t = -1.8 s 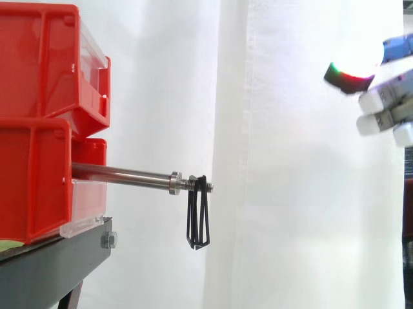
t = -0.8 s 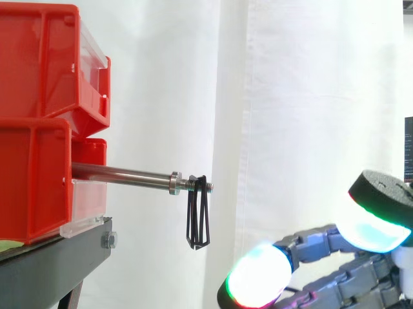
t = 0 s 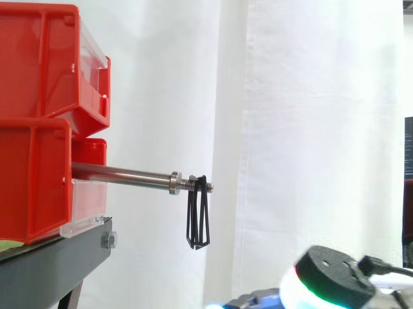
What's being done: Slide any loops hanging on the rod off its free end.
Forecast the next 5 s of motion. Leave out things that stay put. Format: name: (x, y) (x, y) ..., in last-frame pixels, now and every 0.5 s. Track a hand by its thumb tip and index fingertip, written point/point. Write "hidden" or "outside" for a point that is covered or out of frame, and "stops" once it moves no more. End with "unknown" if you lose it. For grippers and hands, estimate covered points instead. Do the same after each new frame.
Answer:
black rectangular loop: (192, 212) (192, 212) (192, 212) (192, 212) (191, 212) (192, 212) (192, 212) (199, 211) (207, 209) (209, 207) (210, 206)
black rectangular loop: (197, 212) (197, 212) (197, 212) (197, 212) (197, 212) (197, 212) (197, 212) (206, 211) (212, 209) (215, 208) (217, 208)
black rectangular loop: (202, 212) (202, 212) (202, 212) (204, 213) (206, 213) (206, 213) (206, 213) (211, 213) (217, 212) (219, 211) (222, 212)
robot hand with glowing fingertips: (303, 308)/(208, 308) (275, 283)/(174, 308) (286, 260)/(165, 285) (271, 251)/(157, 274) (256, 243)/(150, 262) (249, 232)/(154, 247) (253, 234)/(162, 247) (248, 239)/(188, 243) (245, 241)/(207, 243) (240, 241)/(209, 242) (237, 242)/(208, 242)

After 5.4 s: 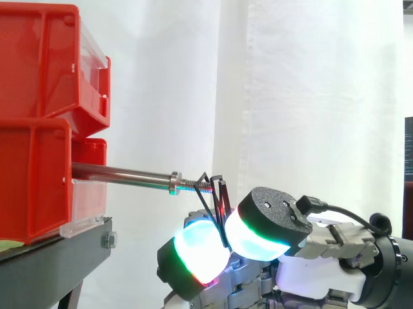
black rectangular loop: (212, 211) (223, 217) (235, 218) (236, 211) (238, 204) (254, 191) (267, 182) (275, 177) (275, 181) (272, 189) (268, 194)
black rectangular loop: (221, 212) (231, 221) (241, 221) (242, 213) (242, 204) (259, 192) (272, 184) (281, 179) (279, 183) (274, 189) (271, 193)
black rectangular loop: (226, 216) (236, 225) (245, 224) (245, 215) (246, 206) (263, 195) (276, 187) (284, 181) (282, 184) (277, 188) (273, 192)
robot hand with glowing fingertips: (241, 245)/(212, 247) (251, 252)/(221, 255) (263, 249)/(235, 254) (269, 236)/(240, 243) (275, 223)/(246, 233) (289, 216)/(257, 223) (300, 210)/(266, 217) (308, 204)/(273, 213) (311, 202)/(277, 212) (312, 200)/(280, 213) (307, 200)/(280, 214)

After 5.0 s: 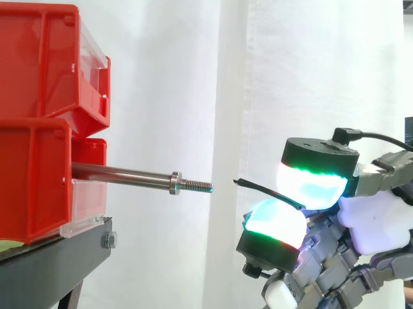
black rectangular loop: (268, 194) (276, 206) (283, 218) (287, 219) (289, 218) (290, 223) (292, 226) (298, 232) (304, 241) (306, 243) (306, 234)
black rectangular loop: (271, 193) (279, 203) (286, 214) (290, 216) (292, 217) (293, 220) (297, 223) (303, 229) (308, 238) (308, 240) (307, 230)
black rectangular loop: (273, 192) (280, 202) (288, 212) (292, 215) (293, 216) (295, 219) (298, 222) (304, 229) (310, 237) (310, 239) (308, 228)
robot hand with glowing fingertips: (307, 200)/(280, 214) (317, 208)/(283, 218) (326, 216)/(286, 222) (324, 214)/(286, 223) (307, 203)/(284, 223) (301, 201)/(283, 223) (307, 207)/(285, 224) (312, 216)/(293, 231) (315, 224)/(301, 240) (312, 218)/(302, 242) (315, 221)/(302, 242)

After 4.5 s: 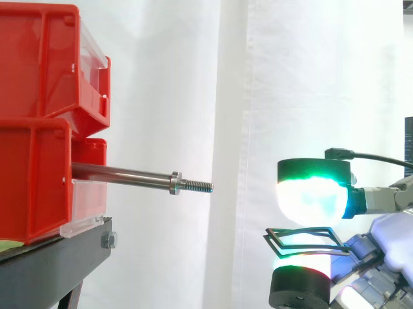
black rectangular loop: (306, 243) (306, 234) (307, 225) (306, 224) (304, 236) (301, 248) (297, 232) (299, 233) (305, 234) (313, 235) (317, 217)
black rectangular loop: (308, 240) (307, 230) (307, 220) (306, 219) (305, 230) (303, 241) (304, 230) (306, 231) (311, 233) (318, 234) (315, 211)
black rectangular loop: (310, 239) (308, 228) (307, 218) (306, 218) (306, 229) (305, 240) (305, 229) (307, 230) (313, 232) (320, 233) (317, 207)
robot hand with glowing fingertips: (312, 218)/(302, 242) (315, 221)/(302, 242) (319, 224)/(302, 242) (322, 226)/(301, 242) (325, 229)/(299, 243) (329, 231)/(296, 245) (315, 217)/(292, 229) (314, 215)/(292, 230) (320, 212)/(298, 232) (334, 216)/(305, 233) (321, 214)/(304, 228)

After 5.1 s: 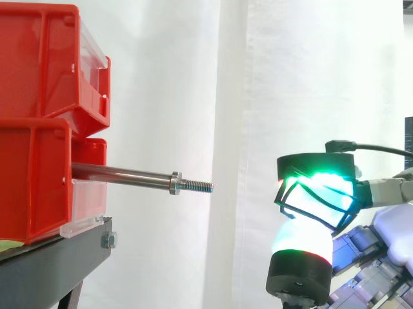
black rectangular loop: (319, 212) (319, 213) (319, 216) (317, 215) (321, 189) (324, 176) (321, 185) (320, 184) (320, 184) (318, 187) (315, 192)
robot hand with glowing fingertips: (318, 213)/(305, 227) (319, 214)/(305, 227) (321, 215)/(304, 228) (320, 215)/(301, 226) (325, 190)/(305, 198) (332, 173)/(309, 180) (338, 175)/(310, 182) (336, 174)/(309, 181) (332, 169)/(308, 181) (329, 169)/(309, 182) (326, 169)/(311, 182)

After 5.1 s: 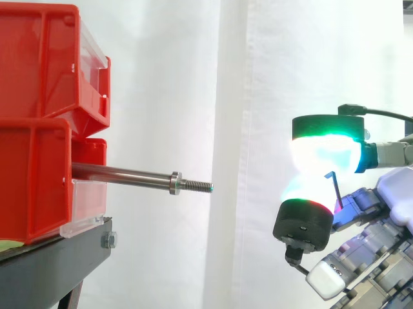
black rectangular loop: (315, 192) (318, 194) (343, 221) (357, 231) (357, 234) (358, 238) (350, 242) (337, 247) (338, 241) (342, 232) (345, 225)
robot hand with glowing fingertips: (326, 169)/(312, 182) (326, 170)/(313, 183) (345, 196)/(334, 212) (353, 206)/(347, 224) (348, 205)/(348, 226) (343, 203)/(349, 228) (347, 202)/(341, 233) (358, 200)/(327, 239) (357, 205)/(326, 238) (352, 212)/(328, 236) (349, 218)/(329, 234)

